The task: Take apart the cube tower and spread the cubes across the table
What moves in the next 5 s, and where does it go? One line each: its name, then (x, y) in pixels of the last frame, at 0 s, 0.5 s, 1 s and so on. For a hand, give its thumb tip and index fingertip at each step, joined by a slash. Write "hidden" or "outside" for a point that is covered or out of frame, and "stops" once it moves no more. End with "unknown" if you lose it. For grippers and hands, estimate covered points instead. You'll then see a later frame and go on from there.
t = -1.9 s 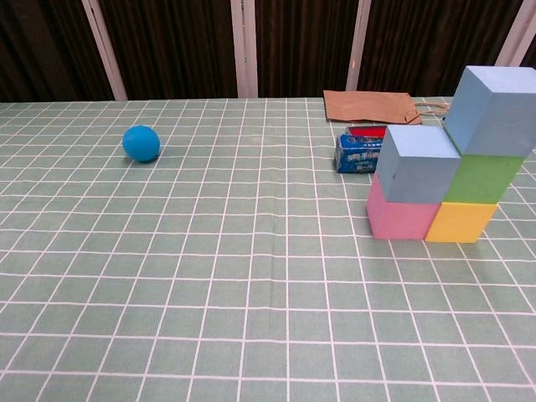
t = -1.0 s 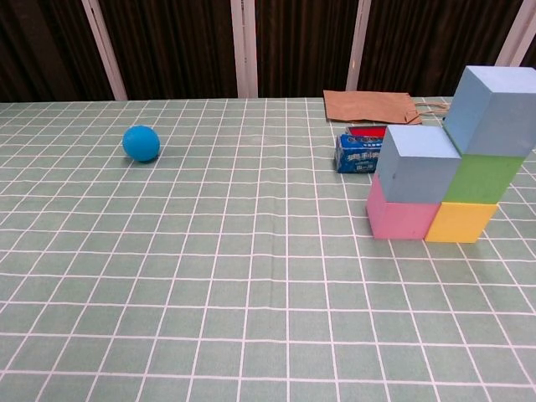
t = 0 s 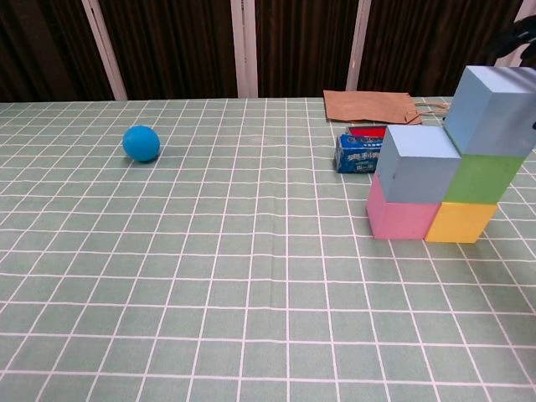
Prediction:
light blue cube: (497, 111) (502, 111) (517, 114) (512, 113) (513, 117) (507, 117) (514, 87) hidden (534, 135) (521, 160) (518, 163)
green cube: (480, 164) (483, 164) (493, 165) (491, 164) (490, 165) (484, 164) stops
right robot hand: (533, 126)/(481, 57) (474, 130)/(437, 60) (486, 126)/(454, 68) (497, 130)/(461, 72) (519, 137)/(469, 83) (518, 136)/(467, 85) (517, 93)/(490, 45) outside outside outside outside

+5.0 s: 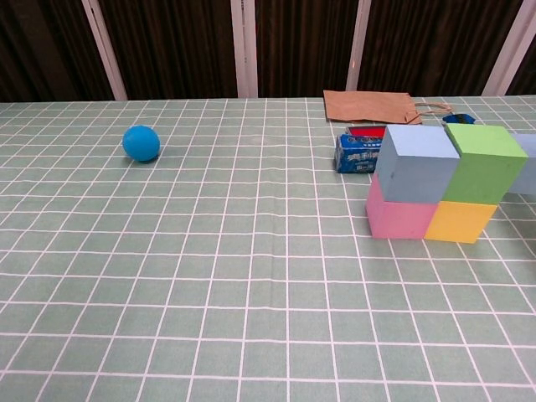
green cube: (481, 163) (481, 163) (481, 163) (481, 163) (478, 150) hidden hidden hidden hidden hidden hidden
right robot hand: outside (534, 163)/(516, 90) (513, 164)/(469, 91) (490, 171)/(453, 97) (477, 154)/(458, 109) outside outside outside outside (454, 159)/(418, 79) (416, 170)/(384, 91)

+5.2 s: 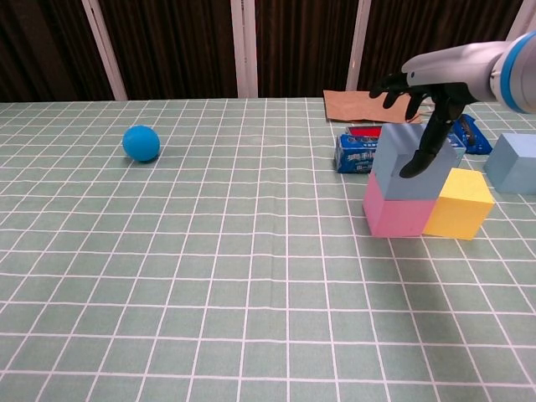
light blue cube: (414, 162) (413, 163) (455, 126) (520, 198) (524, 284) (525, 309) stops
yellow cube: (456, 203) (456, 203) (456, 203) (456, 203) (456, 203) (456, 203) (456, 203) (456, 203) (462, 203) (477, 203) (503, 192)
right robot hand: (400, 174)/(370, 95) (396, 178)/(376, 127) (438, 139)/(429, 82) (534, 207)/(496, 160) (534, 264)/(493, 202) (515, 228)/(457, 142) (466, 214)/(432, 136) (450, 211)/(424, 139) (454, 213)/(431, 148) (470, 211)/(450, 159) (500, 200)/(479, 148)

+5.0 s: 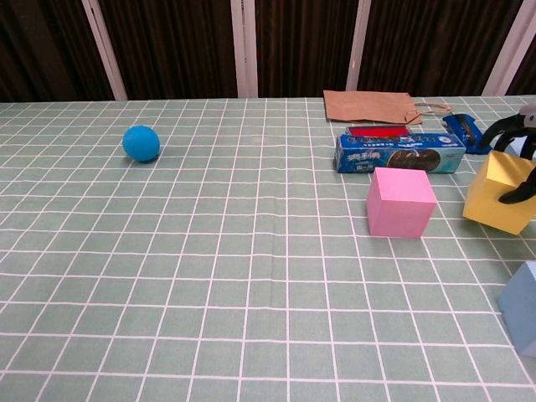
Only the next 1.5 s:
yellow cube: (503, 192) (503, 204) stops
right robot hand: (500, 200)/(479, 148) (513, 209)/(477, 152) outside outside

